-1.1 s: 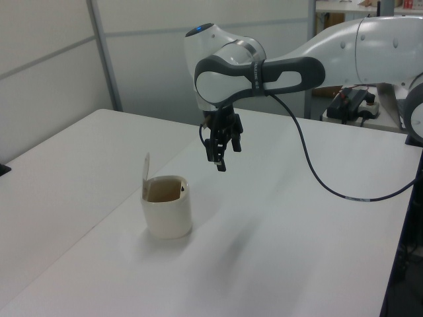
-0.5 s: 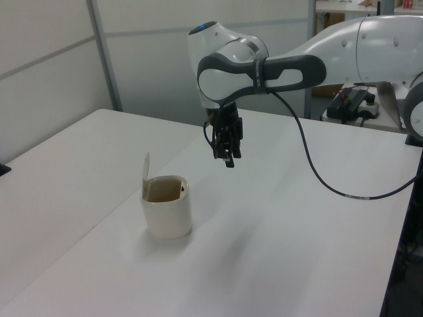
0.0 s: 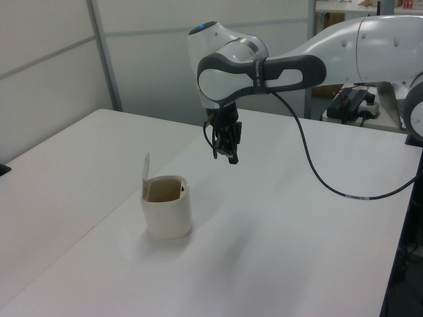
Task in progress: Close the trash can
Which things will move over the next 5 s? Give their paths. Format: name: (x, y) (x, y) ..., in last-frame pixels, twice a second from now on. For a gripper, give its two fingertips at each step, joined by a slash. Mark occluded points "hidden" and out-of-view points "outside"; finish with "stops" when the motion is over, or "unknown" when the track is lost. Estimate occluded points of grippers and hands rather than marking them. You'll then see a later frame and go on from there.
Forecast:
white trash can lid: (146, 176) (146, 176) (146, 176) (146, 176) (155, 182) (163, 187) stops
gripper: (235, 163)/(234, 163) (209, 162)/(208, 162) (150, 134)/(150, 134) (133, 155)/(132, 155) (152, 171)/(152, 171) (179, 186)/(178, 186) (180, 187)/(180, 187) (185, 170)/(181, 173) (219, 159)/(206, 173) (222, 157)/(206, 177) (222, 158)/(206, 178)

